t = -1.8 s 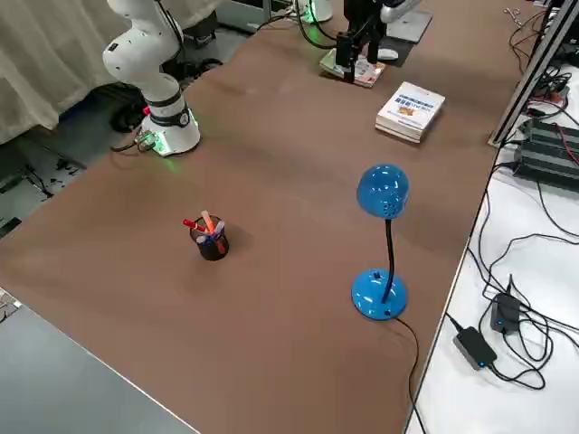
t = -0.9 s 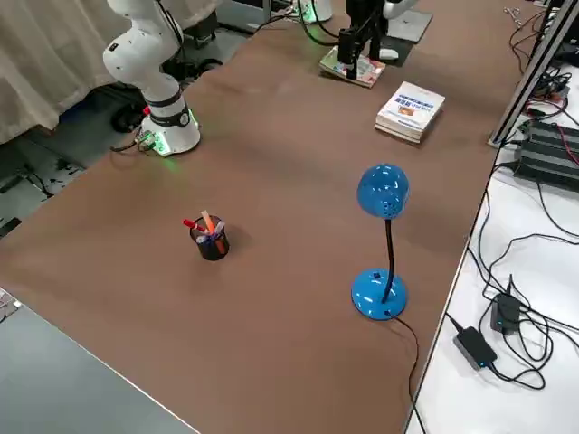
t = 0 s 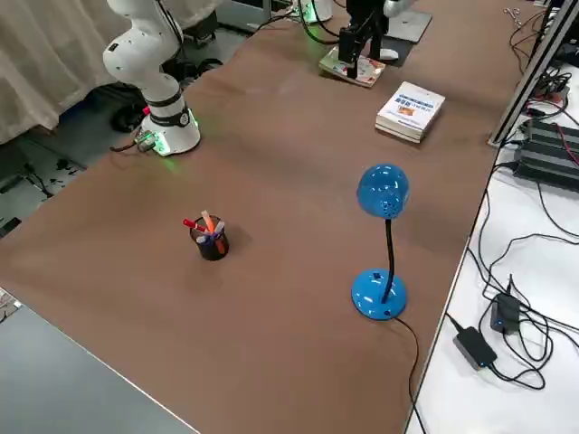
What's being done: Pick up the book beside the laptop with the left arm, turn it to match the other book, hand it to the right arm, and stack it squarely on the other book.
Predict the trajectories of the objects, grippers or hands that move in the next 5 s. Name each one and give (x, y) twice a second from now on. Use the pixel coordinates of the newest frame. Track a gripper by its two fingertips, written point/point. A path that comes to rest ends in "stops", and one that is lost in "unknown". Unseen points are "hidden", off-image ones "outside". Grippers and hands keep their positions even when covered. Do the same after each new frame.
colorful green and pink book: (353, 67) (353, 67) (353, 67) (353, 67) (353, 67) (354, 68) (357, 67) (365, 65) (376, 61) (396, 46) (414, 33)
robot's left gripper: (349, 33)/(353, 35) (347, 42)/(349, 46) (346, 45)/(345, 49) (343, 48)/(342, 51) (341, 48)/(340, 52) (342, 50)/(340, 53) (342, 52)/(341, 53) (346, 49)/(346, 50) (361, 35)/(361, 36) (380, 13)/(380, 15) outside
robot's right gripper: (353, 76)/(374, 58) (354, 74)/(373, 57) (360, 67)/(377, 50) (361, 66)/(377, 49) (361, 65)/(378, 48) (362, 65)/(379, 48) (355, 71)/(374, 54) (353, 71)/(373, 55) (358, 73)/(378, 56) (368, 67)/(385, 49) (374, 60)/(391, 40)

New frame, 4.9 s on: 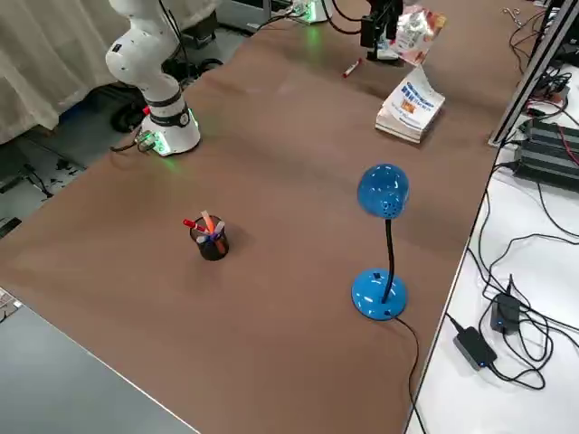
colorful green and pink book: (412, 34) (422, 25) (432, 16) (434, 26) (435, 35) (431, 45) (419, 54) (414, 66) (409, 79) (410, 84) (411, 90)
robot's left gripper: outside/(398, 0) outside outside outside outside (432, 12)/(434, 15) (429, 24)/(431, 27) (424, 36)/(427, 39) (428, 46)/(431, 49) (436, 55)/(439, 57) (438, 63)/(442, 65)
robot's right gripper: (373, 59)/(390, 39) (377, 66)/(395, 45) (373, 71)/(392, 51) (355, 84)/(375, 65) (351, 90)/(372, 71) (347, 96)/(369, 76) (346, 97)/(369, 78) (343, 102)/(367, 82) (345, 102)/(369, 83) (347, 105)/(370, 86) (347, 107)/(371, 88)

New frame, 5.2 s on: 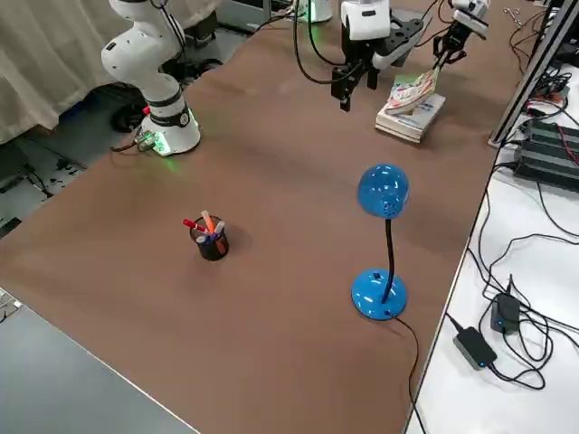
robot's left gripper: (436, 66)/(439, 68) (437, 69)/(440, 71) (440, 71)/(444, 73) (434, 74)/(440, 77) (434, 60)/(456, 69) (446, 18)/(466, 28) outside outside outside outside outside
robot's right gripper: (347, 108)/(371, 88) (347, 108)/(371, 88) (348, 107)/(372, 87) (349, 107)/(373, 87) (356, 97)/(380, 76) (375, 73)/(399, 54) (395, 85)/(420, 71) (406, 84)/(422, 79) (422, 86)/(422, 86) (419, 90)/(419, 90) (408, 88)/(409, 88)

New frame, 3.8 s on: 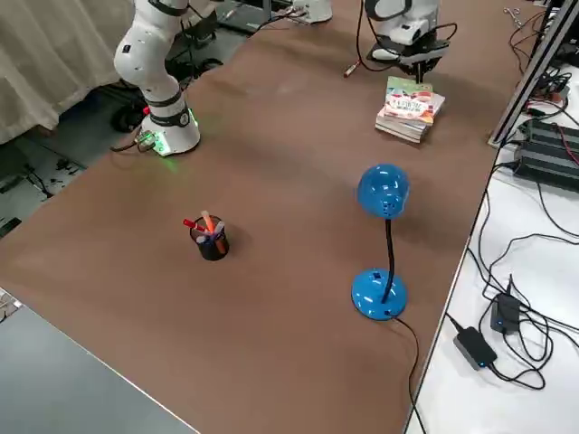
robot's right gripper: (418, 82)/(420, 81) (425, 92)/(425, 92) (412, 86)/(412, 86) (405, 88)/(405, 88) (402, 90)/(402, 90) (405, 90)/(405, 90) (409, 92)/(409, 92) (412, 93)/(412, 93) (414, 93)/(414, 93) (415, 94)/(416, 94) (426, 82)/(427, 82)

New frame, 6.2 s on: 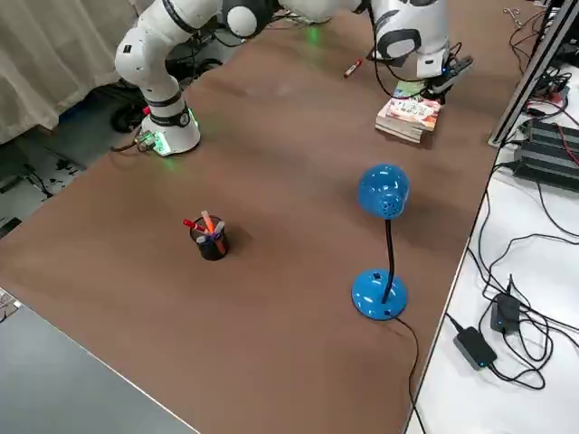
robot's right gripper: (442, 102)/(442, 101) (436, 111)/(436, 111) (426, 118)/(426, 118) (420, 120)/(421, 120) (418, 121)/(418, 121) (414, 121)/(414, 121) (411, 120)/(411, 119) (411, 119)/(411, 119) (412, 110)/(416, 107) (427, 87)/(446, 71) (423, 97)/(443, 76)

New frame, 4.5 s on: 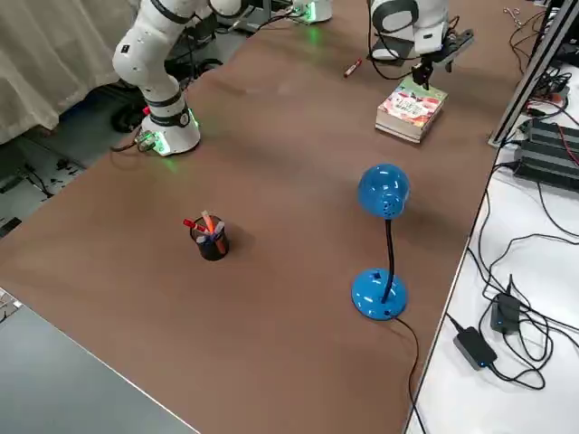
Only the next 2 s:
robot's right gripper: (427, 87)/(446, 71) (423, 97)/(443, 76) (379, 99)/(395, 75) (338, 72)/(356, 53) (332, 69)/(354, 51)

